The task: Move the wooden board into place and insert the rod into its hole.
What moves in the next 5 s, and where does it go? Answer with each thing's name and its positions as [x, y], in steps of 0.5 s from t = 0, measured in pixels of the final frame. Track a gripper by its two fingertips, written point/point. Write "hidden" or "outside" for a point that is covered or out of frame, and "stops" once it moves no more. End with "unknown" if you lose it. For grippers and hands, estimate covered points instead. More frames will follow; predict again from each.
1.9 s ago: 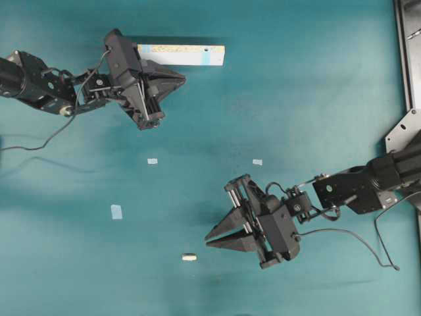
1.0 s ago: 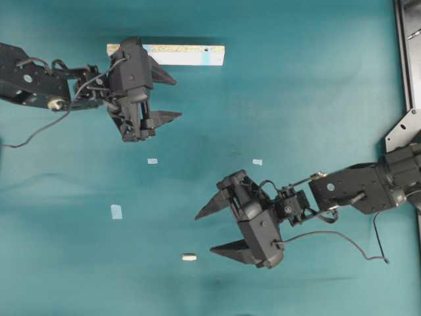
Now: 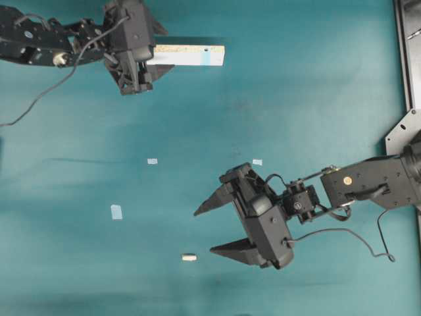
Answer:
white wooden board: [166, 55] [166, 55] [166, 55] [165, 55] [165, 54] [187, 65] [217, 98] [248, 127] [269, 140] [276, 150] [281, 157]
robot's left gripper: [165, 28]/[174, 71] [157, 25]/[167, 65] [152, 35]/[162, 74] [155, 50]/[159, 66] [157, 50]/[160, 63] [175, 61]/[176, 74] [201, 95]/[203, 107] [238, 128]/[239, 141] [261, 138]/[263, 151] [268, 152]/[269, 165] [271, 153]/[272, 165]
robot's right gripper: [215, 259]/[197, 212] [214, 259]/[195, 211] [214, 259]/[195, 211] [213, 259]/[194, 211] [216, 257]/[197, 207] [215, 246]/[198, 192] [216, 244]/[199, 189] [217, 244]/[199, 188] stops

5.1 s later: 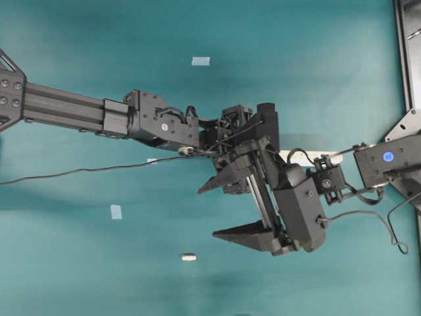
robot's left gripper: [271, 153]/[272, 165] [270, 146]/[271, 173] [242, 144]/[243, 171] [230, 142]/[231, 169] [223, 141]/[225, 167] stops
robot's right gripper: [220, 243]/[202, 188] [222, 243]/[204, 188] [224, 242]/[206, 187] [229, 239]/[211, 186] [220, 243]/[212, 192] [196, 267]/[195, 218] [185, 274]/[189, 232] [180, 274]/[186, 235] [177, 274]/[183, 237] [178, 274]/[182, 250] [178, 277]/[181, 254]

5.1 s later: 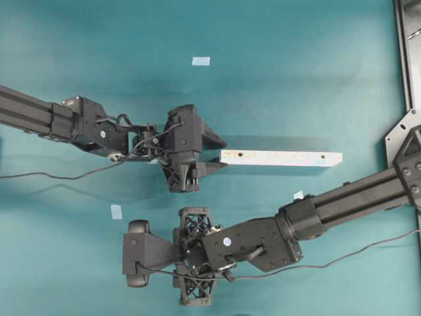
small wooden rod: hidden hidden hidden hidden hidden hidden [217, 187] [223, 173] [230, 158] [235, 149] [237, 151]
robot's right gripper: [178, 277]/[181, 253] [181, 273]/[184, 251] [181, 272]/[184, 252] [182, 262]/[183, 257] [172, 255]/[172, 250] [190, 228]/[190, 223] [224, 179]/[224, 174] [238, 152]/[238, 147] [240, 146]/[239, 141] [236, 150]/[236, 146] [239, 151]/[239, 146]

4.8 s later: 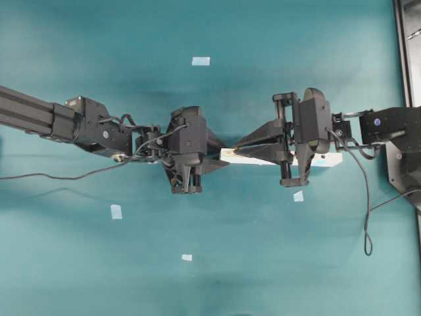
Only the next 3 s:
robot's right gripper: [238, 150]/[238, 146] [238, 152]/[238, 148] [234, 153]/[234, 148] [241, 153]/[240, 149] [248, 153]/[248, 149] [248, 154]/[248, 150] [249, 157]/[249, 144]

